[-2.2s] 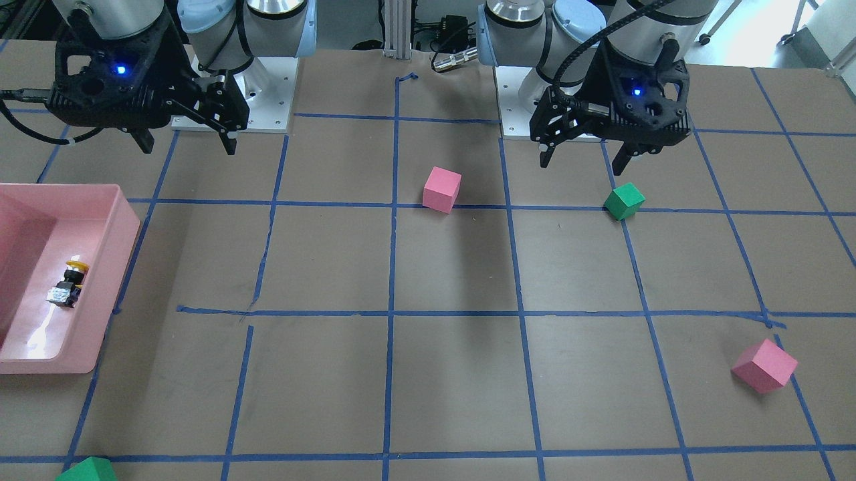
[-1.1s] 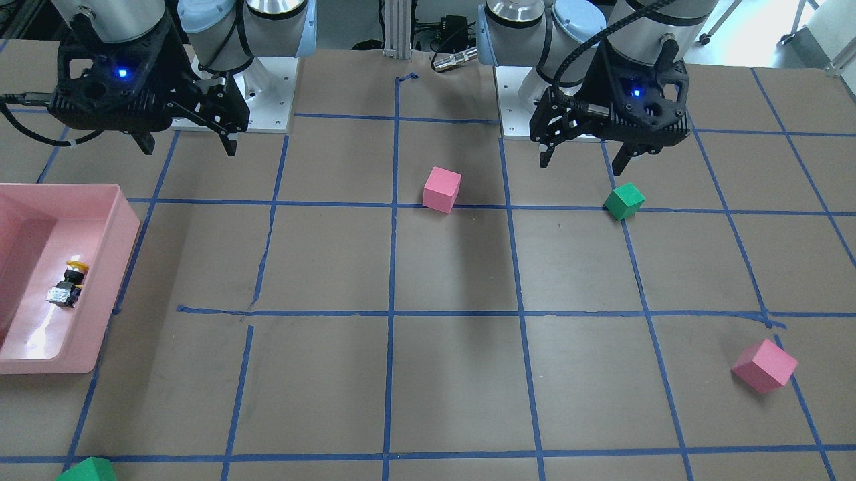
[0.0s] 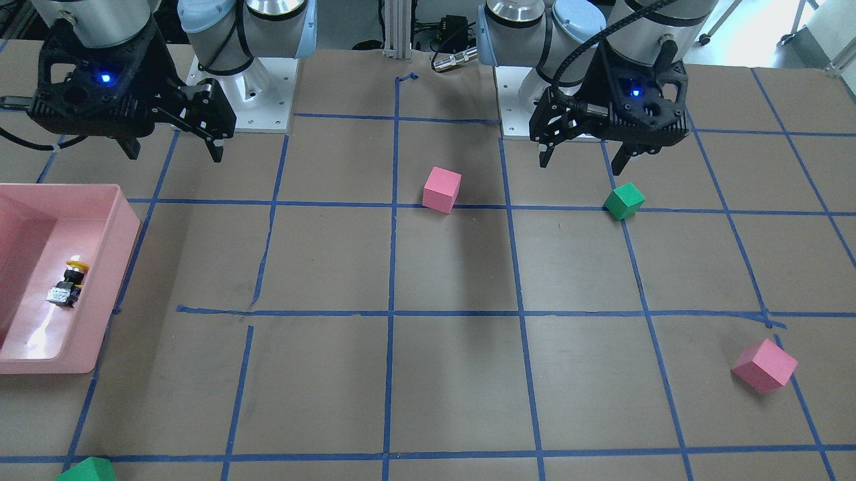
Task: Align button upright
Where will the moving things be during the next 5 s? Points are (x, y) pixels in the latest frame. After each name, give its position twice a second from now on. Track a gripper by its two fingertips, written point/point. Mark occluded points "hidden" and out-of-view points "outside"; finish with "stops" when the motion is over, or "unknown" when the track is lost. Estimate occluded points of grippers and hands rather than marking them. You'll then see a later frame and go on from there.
yellow-capped black push button: (67, 285) (67, 285) (67, 285) (67, 285) (67, 285) (67, 285) (67, 285) (60, 281) (52, 278) (35, 269) (19, 260)
robot's right gripper: (215, 157)/(139, 154) (142, 173)/(64, 167) (42, 219)/outside (26, 249)/outside (44, 271)/outside (60, 279)/(11, 272) (69, 280)/(21, 273) (73, 280)/(33, 274) (60, 279)/(37, 276) (30, 274)/(6, 269) (5, 262)/outside

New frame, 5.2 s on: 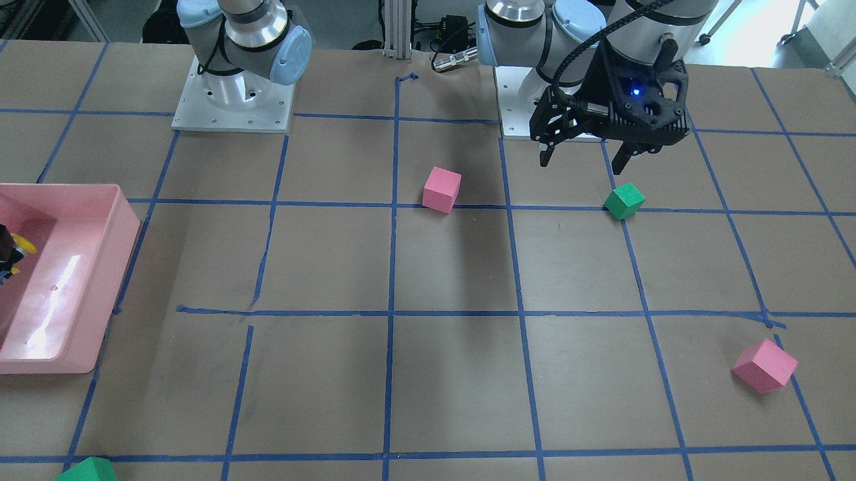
yellow-capped black push button: (11, 255) hidden hidden hidden hidden hidden hidden (408, 361) stops
robot's left gripper: (608, 168)/(542, 161) (608, 167)/(542, 161) (608, 167)/(542, 161) (608, 168)/(543, 161) (608, 168)/(543, 161) (609, 168)/(543, 160) (608, 168)/(543, 160) (594, 172)/(532, 166) (564, 186)/(505, 182) (513, 228)/(459, 221) (485, 262)/(434, 253)
robot's right gripper: (25, 269)/outside (194, 307)/(163, 311) (313, 347)/(287, 355) (390, 357)/(367, 365) (412, 351)/(390, 359) (414, 353)/(392, 362) (425, 341)/(378, 360) (400, 284)/(347, 302) (322, 255)/(261, 266) (237, 221)/(168, 223) (217, 210)/(146, 210)

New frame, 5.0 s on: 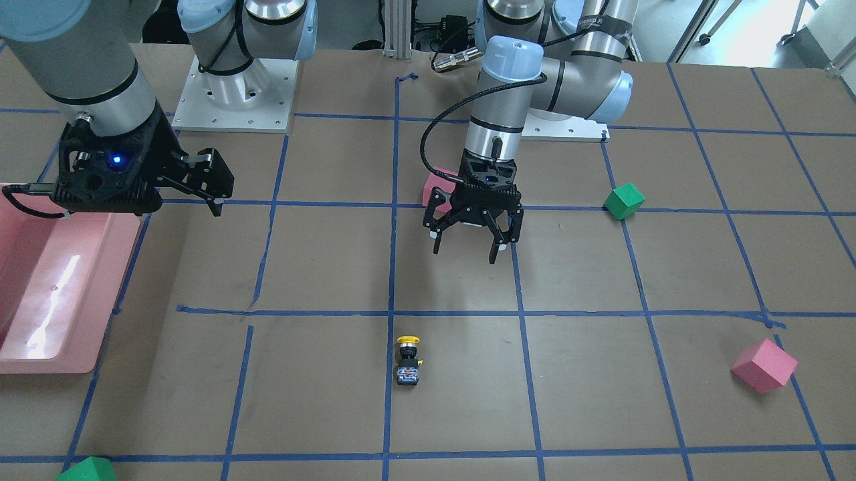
robot's left gripper: (487, 260)/(436, 251) (473, 292)/(424, 283) (451, 318)/(403, 309) (428, 323)/(381, 319) (421, 341)/(373, 335) (421, 344)/(376, 336) (425, 340)/(383, 333) (426, 343)/(387, 337) (419, 344)/(396, 341) (418, 345)/(396, 342) (414, 350)/(391, 347)

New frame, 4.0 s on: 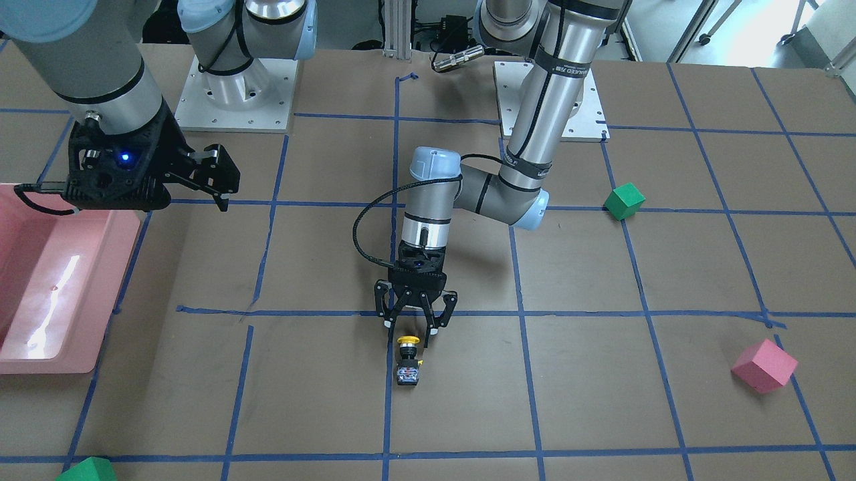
yellow-capped black push button: (408, 361) (409, 363) (410, 365) (424, 356) (451, 338) (448, 323) (424, 311) (402, 301) (395, 304) stops
robot's left gripper: (419, 344)/(396, 341) (418, 345)/(396, 342) (414, 350)/(391, 347) (436, 333)/(412, 331) (463, 309)/(438, 308) (469, 306)/(445, 307) (471, 303)/(449, 305) (409, 287)/(388, 295) (395, 289)/(376, 299) stops

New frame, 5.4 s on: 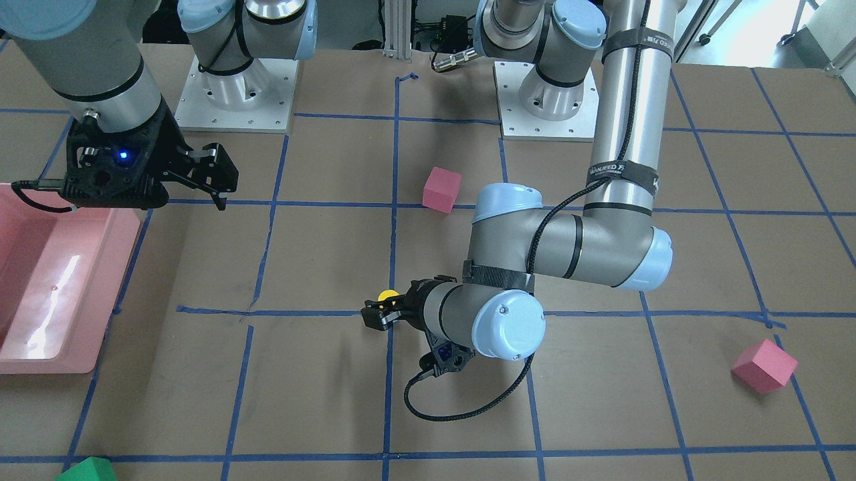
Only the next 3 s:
robot's left gripper: (406, 285)/(372, 301) (453, 274)/(405, 291) (542, 225)/(480, 222) (573, 184)/(510, 179) (582, 174)/(517, 170) (611, 169)/(545, 167) (612, 169)/(545, 166)

